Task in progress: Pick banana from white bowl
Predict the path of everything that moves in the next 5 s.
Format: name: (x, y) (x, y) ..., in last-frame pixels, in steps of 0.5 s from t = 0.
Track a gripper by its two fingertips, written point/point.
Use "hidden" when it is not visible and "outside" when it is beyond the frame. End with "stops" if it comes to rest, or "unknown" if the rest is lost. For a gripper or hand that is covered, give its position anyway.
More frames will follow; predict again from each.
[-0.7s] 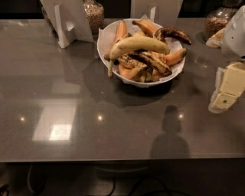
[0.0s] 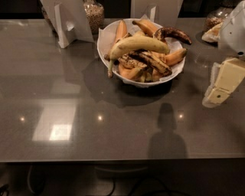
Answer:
robot gripper: (206, 105)/(203, 38) (187, 93)/(185, 26) (168, 80)/(167, 14) (155, 71)/(155, 6) (154, 70)/(154, 4) (147, 57)/(146, 15) (139, 45)/(139, 25) (138, 48)/(137, 27) (137, 52)/(136, 29) (136, 55)/(135, 31) (135, 55)/(135, 33)

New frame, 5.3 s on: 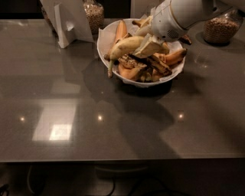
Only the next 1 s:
yellow banana: (136, 46) (134, 44) (132, 39)
robot gripper: (134, 55)/(135, 34) (135, 53)/(136, 35) (139, 49)/(140, 31)

